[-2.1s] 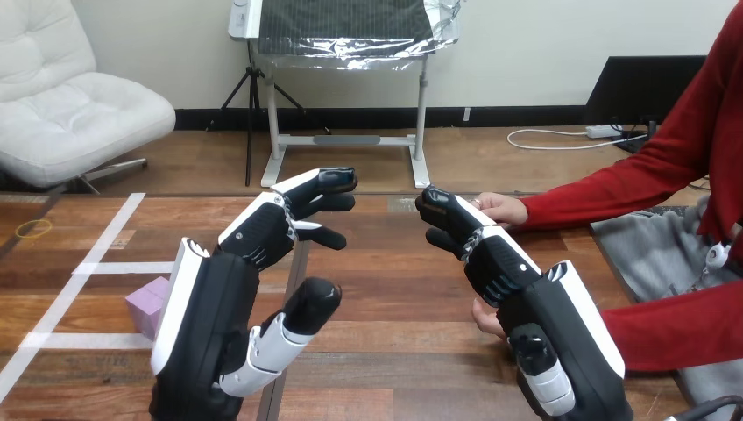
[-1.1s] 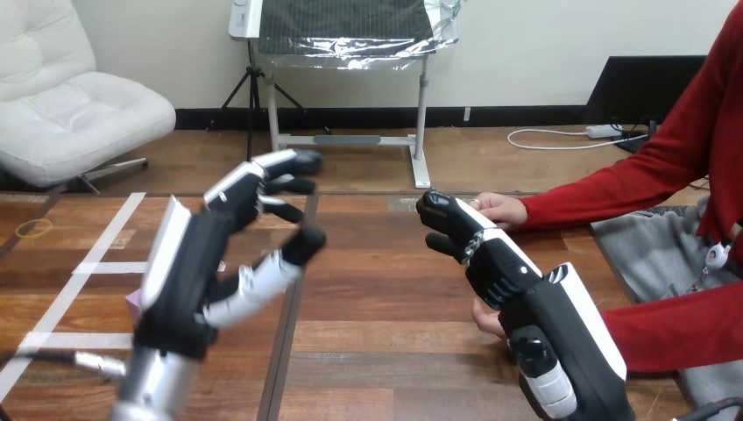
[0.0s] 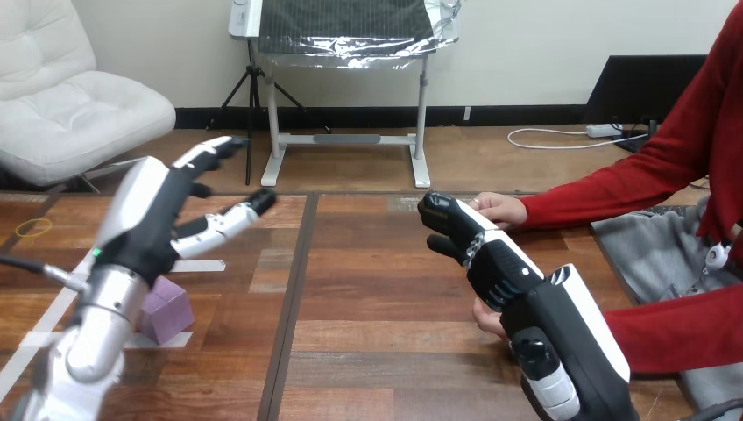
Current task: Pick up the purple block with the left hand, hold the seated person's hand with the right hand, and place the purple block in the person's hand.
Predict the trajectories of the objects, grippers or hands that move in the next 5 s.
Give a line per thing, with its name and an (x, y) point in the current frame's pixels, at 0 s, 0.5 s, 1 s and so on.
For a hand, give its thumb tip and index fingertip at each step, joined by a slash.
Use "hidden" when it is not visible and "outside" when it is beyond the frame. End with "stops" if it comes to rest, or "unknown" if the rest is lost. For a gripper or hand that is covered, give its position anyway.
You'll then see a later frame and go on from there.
purple block: (160, 309) (160, 309) (160, 309) (160, 309) (159, 310) (155, 312) (152, 313) (149, 313) stops
left robot hand: (273, 195)/(247, 142) (253, 207)/(225, 157) (234, 218)/(203, 171) (215, 234)/(180, 190) (204, 256)/(167, 212) (202, 276)/(166, 233) (203, 292)/(168, 251) (207, 301)/(172, 261) (206, 311)/(169, 268) (200, 323)/(167, 273) (189, 331)/(168, 272)

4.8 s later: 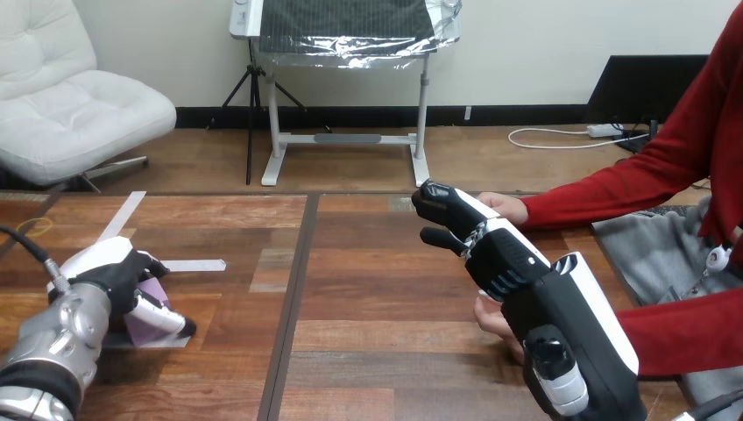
purple block: (146, 313) (143, 312) (135, 306) (127, 311) (123, 314) (129, 307) (150, 281) (184, 251) (207, 240) (222, 236) (237, 223)
left robot hand: (193, 330)/(167, 272) (183, 333)/(169, 272) (169, 315)/(154, 270) (163, 316)/(145, 276) (160, 319)/(139, 278) (169, 309)/(145, 269) (188, 285)/(164, 246) (221, 259)/(199, 215) (243, 248)/(222, 203) (259, 246)/(239, 197) (273, 233)/(248, 184)
right robot hand: (540, 333)/(416, 194) (540, 333)/(416, 194) (540, 331)/(416, 194) (540, 331)/(416, 194) (540, 331)/(416, 194) (539, 329)/(416, 193) (535, 324)/(422, 188) (514, 296)/(442, 179) (514, 268)/(468, 164) (519, 252)/(497, 149) (529, 238)/(525, 138)

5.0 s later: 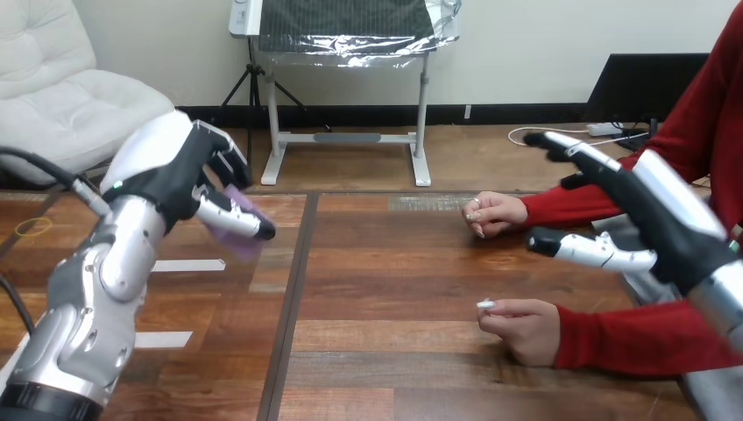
purple block: (237, 223) (248, 195) (259, 181) (264, 177) (269, 172) stops
left robot hand: (273, 233)/(248, 184) (284, 207)/(259, 155) (291, 193)/(268, 141) (298, 188)/(272, 135) (305, 182)/(277, 130) (308, 180)/(279, 127) stops
right robot hand: (529, 238)/(525, 138) (547, 247)/(547, 137) (561, 264)/(557, 151) (570, 298)/(560, 196) (580, 333)/(563, 240) (580, 364)/(566, 273) (582, 373)/(568, 282) (593, 374)/(570, 288) (591, 372)/(568, 297) (589, 371)/(570, 296) (588, 370)/(572, 291)
person's left hand: (477, 305)/(481, 320) (476, 304)/(479, 320) (474, 304)/(477, 320) (474, 304)/(477, 320) (474, 304)/(477, 320) (473, 304)/(476, 320) (472, 304)/(476, 320) (472, 304)/(476, 320) (469, 307)/(474, 322) (464, 311)/(470, 325) (458, 313)/(465, 329)

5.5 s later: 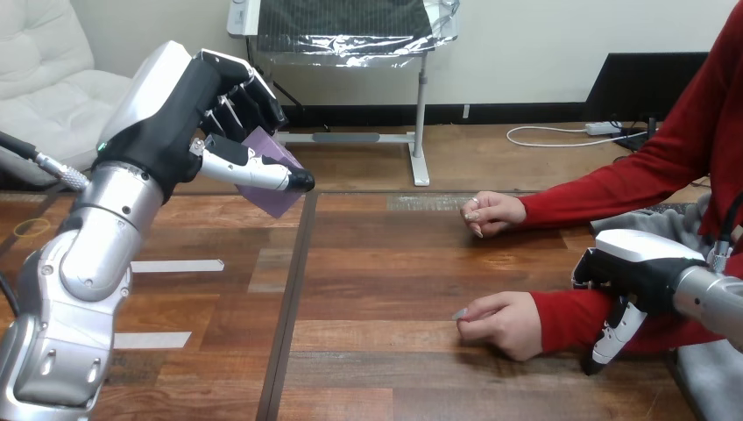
purple block: (272, 173) (274, 175) (280, 180) (294, 190) (309, 204) (327, 211) (338, 209) (349, 205) (371, 202) (385, 203) (394, 207)
left robot hand: (312, 183)/(283, 127) (314, 184)/(286, 129) (320, 186)/(291, 133) (333, 193)/(300, 142) (346, 204)/(313, 158) (363, 210)/(331, 166) (374, 206)/(341, 164) (386, 202)/(353, 160) (407, 198)/(374, 159) (422, 199)/(389, 160) (431, 203)/(397, 166)
right robot hand: (586, 370)/(575, 287) (581, 368)/(573, 287) (576, 366)/(572, 285) (571, 359)/(569, 279) (553, 338)/(553, 256) (528, 317)/(531, 235) (514, 307)/(519, 226) (504, 300)/(510, 220) (494, 293)/(502, 212) stops
person's left hand: (453, 316)/(461, 333) (453, 313)/(461, 331) (452, 310)/(459, 330) (446, 300)/(452, 325) (430, 248)/(415, 300) (411, 212)/(380, 288) (402, 194)/(364, 279) (395, 180)/(354, 268) (387, 173)/(354, 247) (387, 171)/(364, 238) (393, 175)/(373, 240)

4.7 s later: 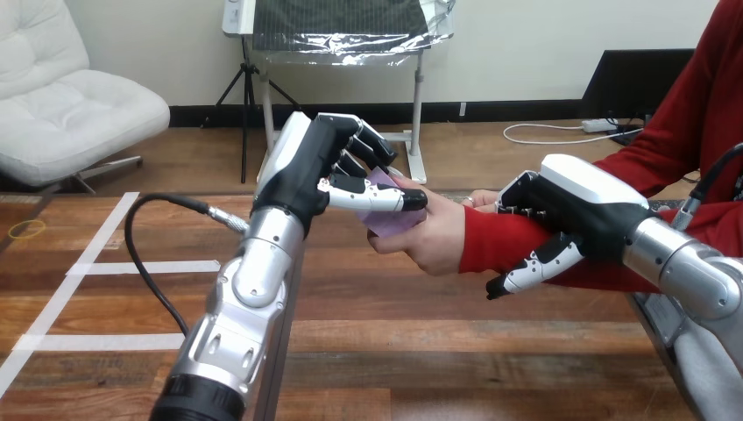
purple block: (389, 204) (398, 209) (404, 211) (409, 214) (405, 210) (403, 206) (405, 216) (414, 233) (437, 262) (477, 289) (495, 293)
left robot hand: (426, 200)/(392, 160) (434, 205)/(401, 170) (441, 206)/(409, 172) (447, 210)/(419, 169) (466, 217)/(443, 159) (463, 185)/(435, 147) (424, 166)/(410, 150) (402, 161)/(389, 154) (383, 158)/(377, 154) (359, 169)/(368, 155) (315, 193)/(340, 160)
right robot hand: (488, 292)/(498, 212) (490, 298)/(500, 217) (493, 301)/(503, 222) (497, 308)/(505, 228) (484, 300)/(499, 216) (481, 276)/(504, 208) (490, 260)/(496, 210) (494, 251)/(488, 201) (500, 242)/(484, 183) (510, 238)/(479, 162) (517, 256)/(460, 155)
person's left hand: (389, 172)/(370, 237) (396, 177)/(375, 242) (403, 179)/(380, 244) (410, 183)/(384, 247) (409, 180)/(387, 245) (404, 178)/(383, 241) (408, 185)/(386, 247) (415, 200)/(397, 265) (436, 227)/(424, 295) (477, 254)/(462, 320) (500, 260)/(475, 320)

